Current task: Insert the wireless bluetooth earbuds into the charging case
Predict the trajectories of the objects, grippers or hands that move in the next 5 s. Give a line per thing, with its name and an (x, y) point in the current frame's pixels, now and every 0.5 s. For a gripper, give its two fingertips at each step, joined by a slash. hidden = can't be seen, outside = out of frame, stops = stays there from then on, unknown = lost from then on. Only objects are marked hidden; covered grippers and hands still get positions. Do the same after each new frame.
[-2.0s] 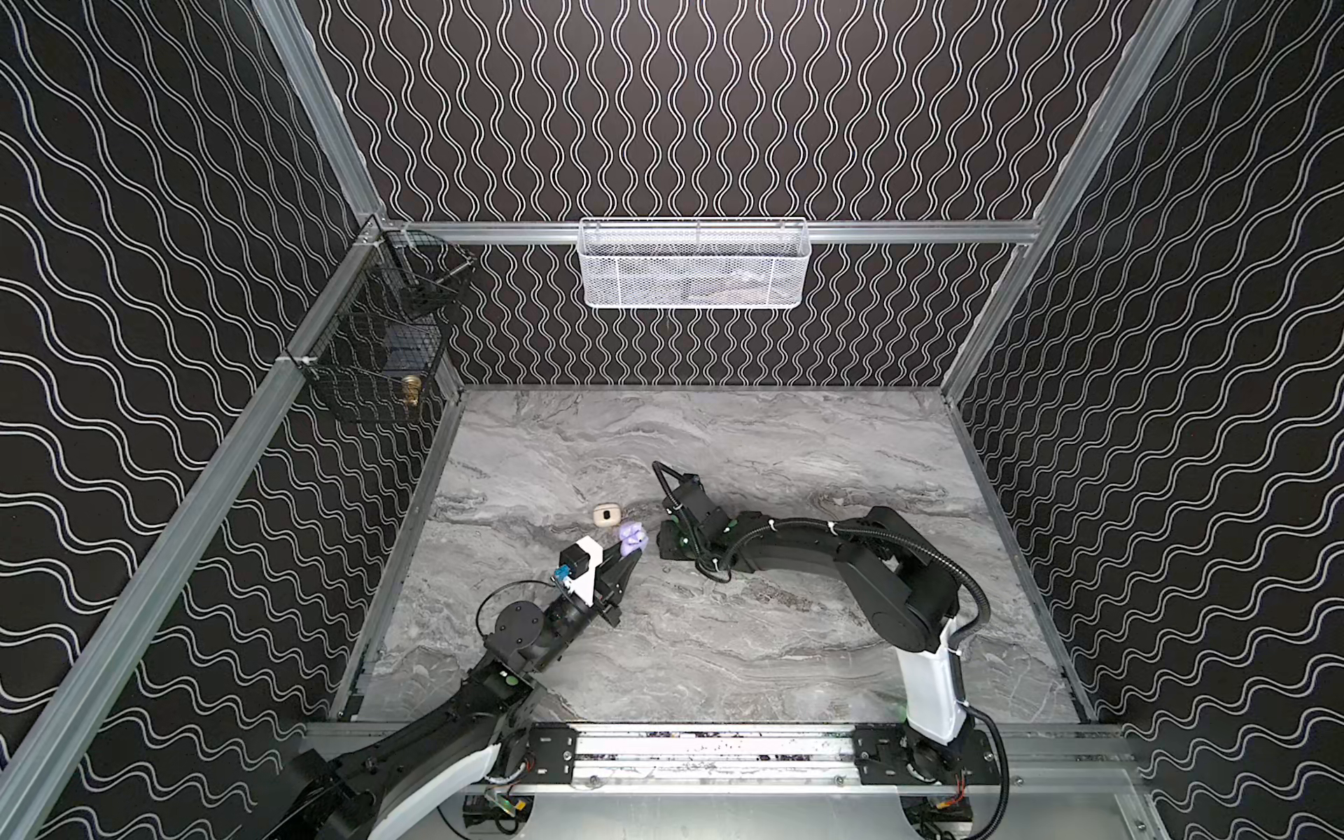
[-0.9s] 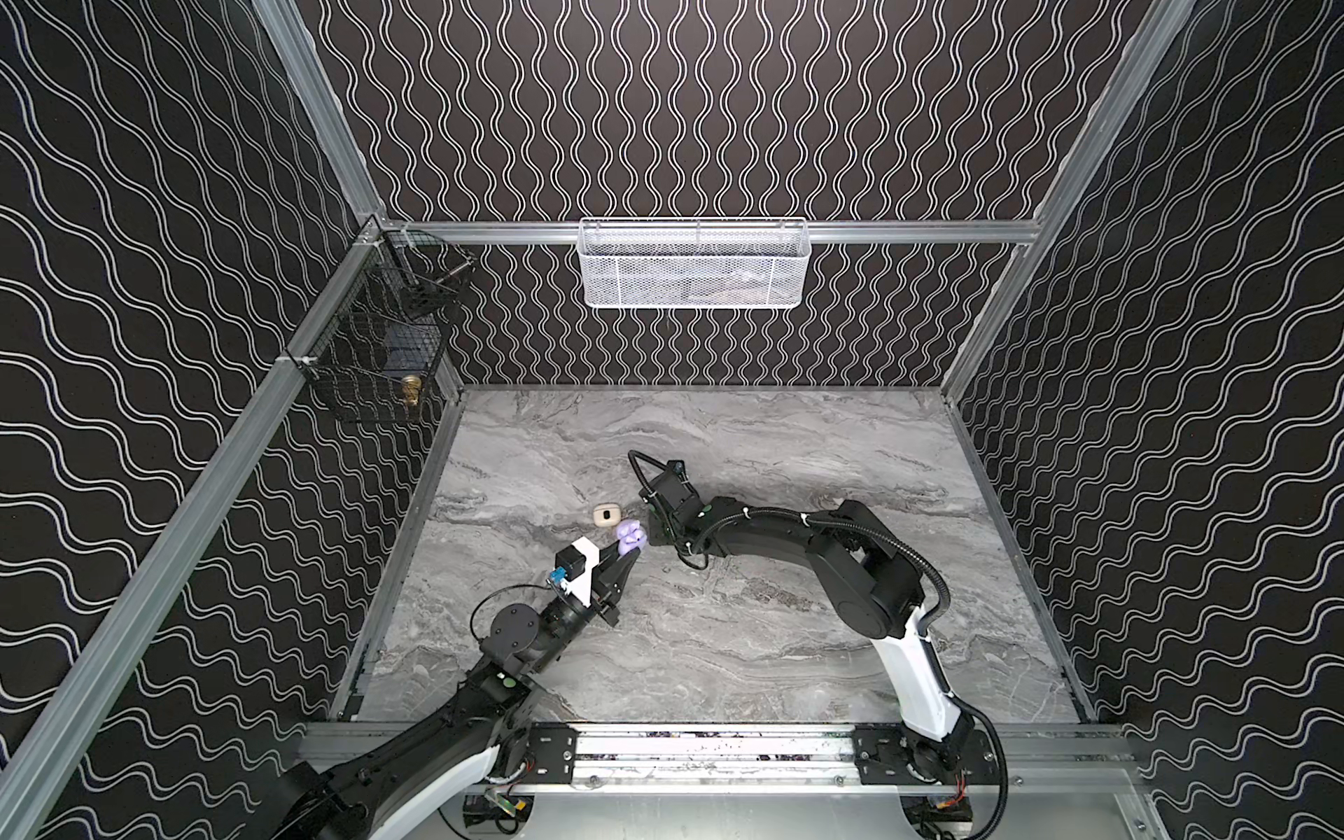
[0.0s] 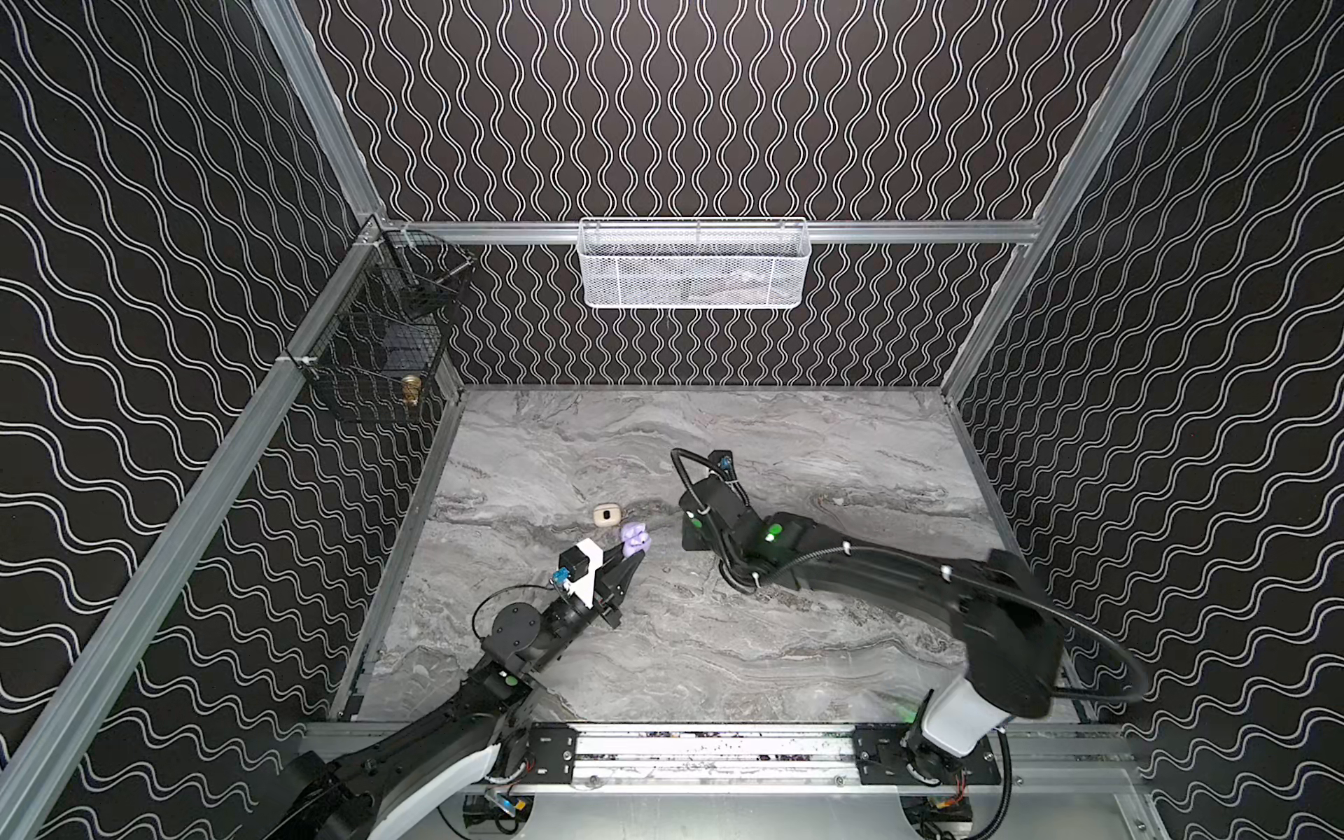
right gripper: (685, 544)/(687, 535) (682, 569)/(685, 561) (681, 594)/(683, 580) (682, 616)/(684, 599) (676, 622)/(678, 606) (665, 619)/(668, 602) (664, 622)/(667, 607) (666, 628)/(668, 613) (664, 634)/(666, 622) (664, 636)/(666, 628) (668, 640)/(670, 632)

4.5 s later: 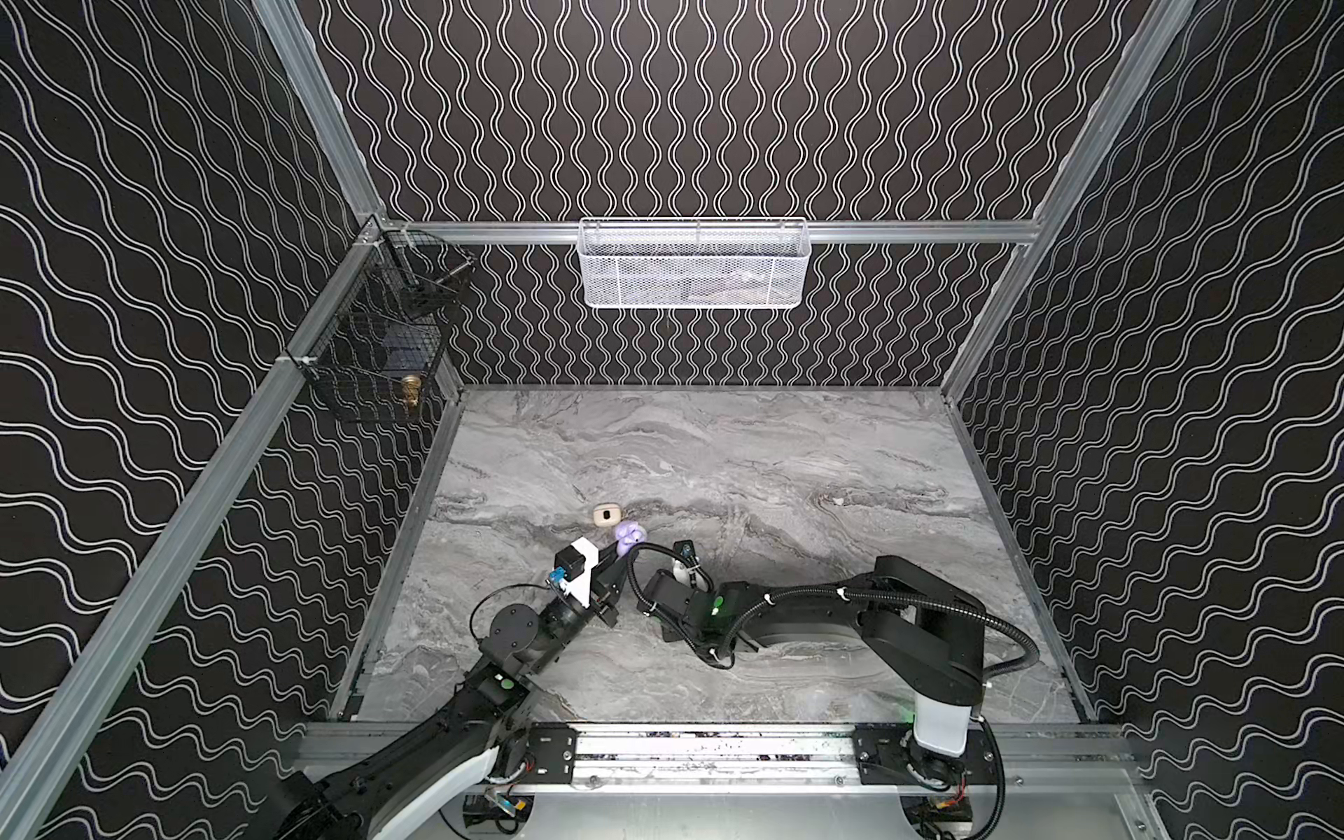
right gripper: (664, 636)/(666, 628) (668, 640)/(670, 632) (672, 645)/(674, 636) (670, 602)/(673, 595) (655, 566)/(660, 560) (641, 529)/(647, 525) (639, 530)/(646, 526) (637, 531)/(645, 527) (635, 531)/(643, 527) (633, 538)/(644, 532) (656, 543)/(668, 535)

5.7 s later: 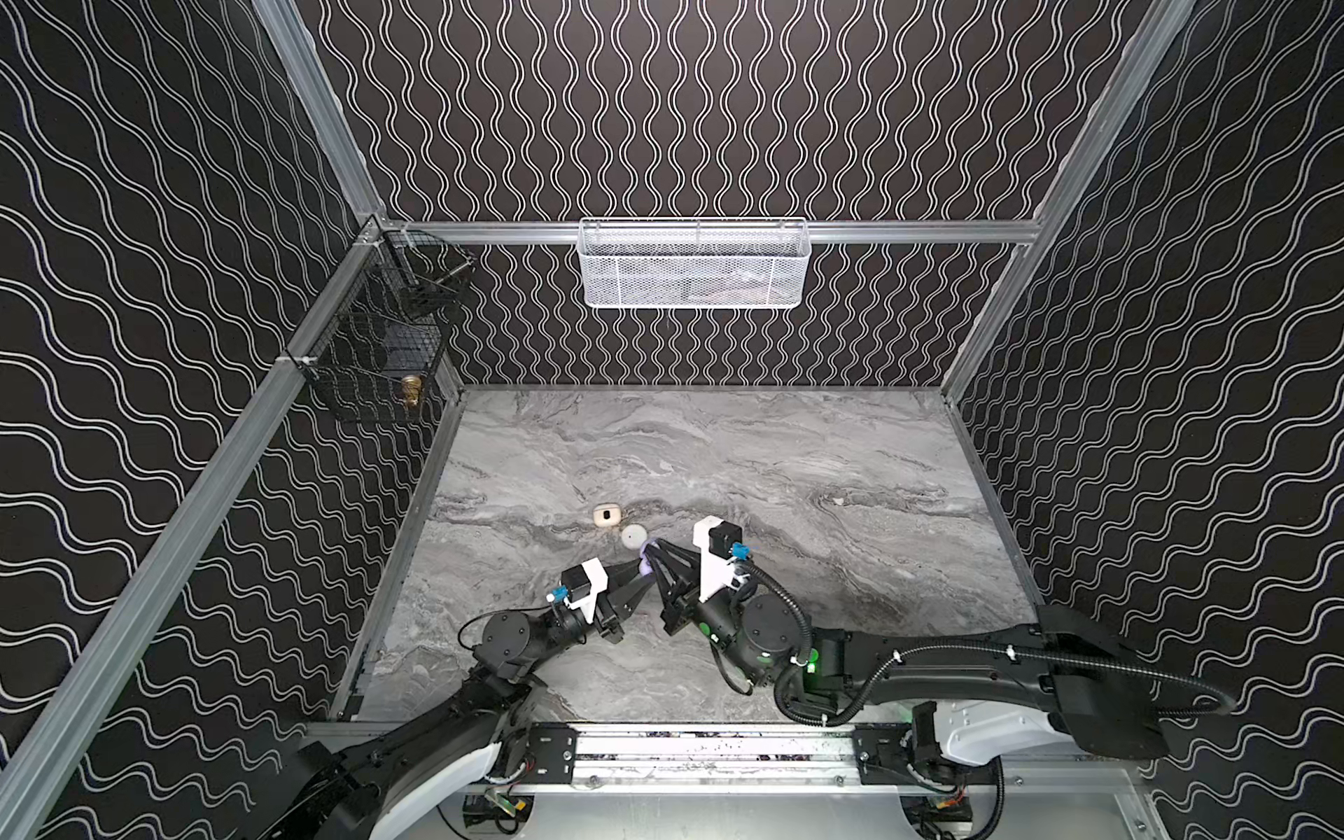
purple charging case: (649, 556) (647, 554) (647, 554) (649, 554) (658, 561) (678, 585) (678, 592) (686, 566) (690, 554) stops
purple earbud: hidden hidden hidden hidden (664, 567) (680, 589) hidden hidden hidden hidden hidden
left gripper: (638, 561)/(655, 573) (636, 559)/(653, 571) (636, 559)/(653, 571) (636, 561)/(653, 571) (645, 566)/(664, 578) (665, 584)/(679, 600) (669, 588)/(682, 602) (680, 563)/(690, 577) (690, 546)/(692, 566) (634, 522)/(640, 536) (582, 507)/(593, 514)
right gripper: (645, 548)/(657, 540) (643, 544)/(653, 535) (641, 548)/(653, 542) (638, 569)/(655, 550) (672, 510)/(697, 498) (655, 521)/(679, 511) (664, 569)/(679, 559) (742, 561)/(767, 558) (843, 534)/(906, 547) (875, 510)/(939, 514) (880, 496)/(937, 489)

